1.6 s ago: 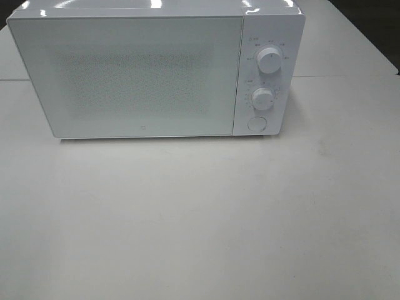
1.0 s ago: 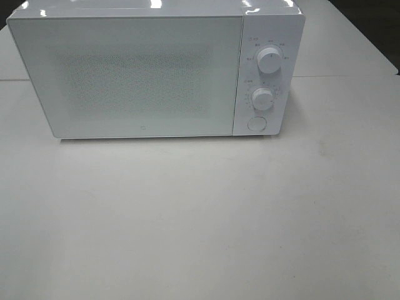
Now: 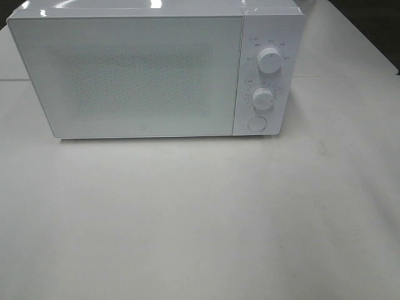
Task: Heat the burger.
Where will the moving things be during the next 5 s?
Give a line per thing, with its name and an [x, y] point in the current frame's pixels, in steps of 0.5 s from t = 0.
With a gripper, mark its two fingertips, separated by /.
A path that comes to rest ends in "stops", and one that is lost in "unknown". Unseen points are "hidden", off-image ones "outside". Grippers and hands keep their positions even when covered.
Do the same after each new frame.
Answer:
right gripper: outside outside outside [278, 120]/[283, 119] [253, 134]/[258, 133] [254, 131]/[259, 130] [264, 135]/[266, 132] [275, 138]/[275, 134] [269, 136]/[269, 131] [258, 132]/[258, 128] [256, 127]/[256, 122]

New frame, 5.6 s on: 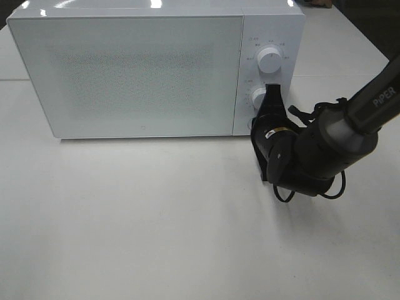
white microwave door: [134, 77] [134, 77] [132, 84] [115, 108] [79, 134] [58, 148] stops
right gripper: [256, 126]/[256, 121] [256, 125]/[256, 120] [255, 125]/[255, 120] [254, 125]/[254, 121] [254, 124]/[254, 120] [254, 124]/[253, 120] [249, 132]/[248, 128] [246, 151]/[246, 146] [259, 182]/[261, 178] [269, 182]/[269, 177] [271, 171]/[267, 162]

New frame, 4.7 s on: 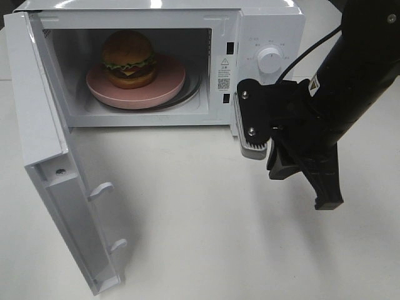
pink plate: [136, 82] [136, 82] [136, 82] [136, 82] [136, 82] [136, 82] [136, 82] [137, 83] [142, 83] [141, 90] [142, 100]
burger: [129, 59] [129, 59] [129, 59] [129, 59] [129, 59] [129, 59] [129, 59] [130, 60] [135, 59] [133, 65] [132, 75]
right gripper: [274, 177]/[271, 167] [268, 166]/[264, 157] [245, 151]/[236, 123] [213, 134]/[202, 95] [186, 122]/[178, 85] [166, 122]/[161, 85] [156, 119]/[152, 84] [155, 109]/[152, 90] [156, 103]/[154, 95] [156, 108]/[155, 103] [161, 119]/[159, 113]

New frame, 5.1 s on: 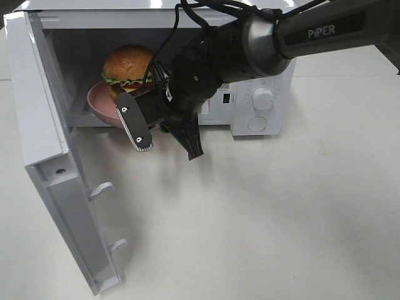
pink plate: [143, 102] [150, 111] [161, 116] [182, 121] [223, 128] [301, 143] [370, 163] [388, 138] [397, 120] hidden hidden
burger: [132, 77] [139, 86] [148, 88] [166, 88] [206, 90] [285, 98] [358, 114] [390, 112] hidden hidden hidden
right gripper: [162, 121]/[160, 115] [175, 130]/[172, 124] [190, 137]/[188, 131] [219, 147]/[216, 139] [265, 169]/[261, 161] [345, 198]/[340, 187] outside outside outside outside [398, 212]/[395, 201]

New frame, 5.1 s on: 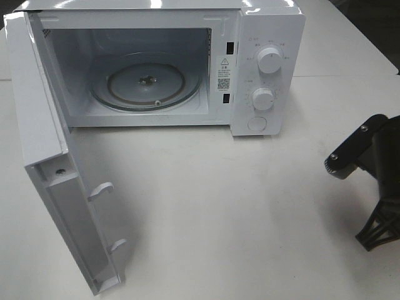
right gripper: [398, 212]/[395, 201] [384, 236]/[381, 227] [383, 237]/[380, 221] [371, 236]/[356, 207] outside outside outside outside outside outside outside

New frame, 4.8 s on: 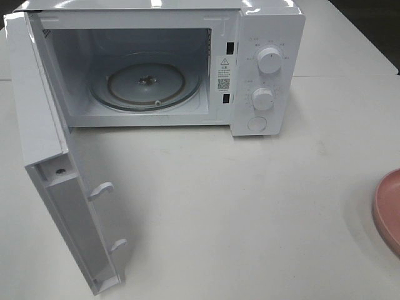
white microwave door: [56, 149] [56, 149] [56, 149] [56, 149] [56, 149] [56, 149] [56, 149] [56, 149] [95, 119] [134, 89] [133, 83]
left gripper: outside outside outside outside outside outside outside [23, 115]/[26, 119] [74, 94]/[78, 97] [125, 73]/[131, 76] [155, 55]/[161, 57]

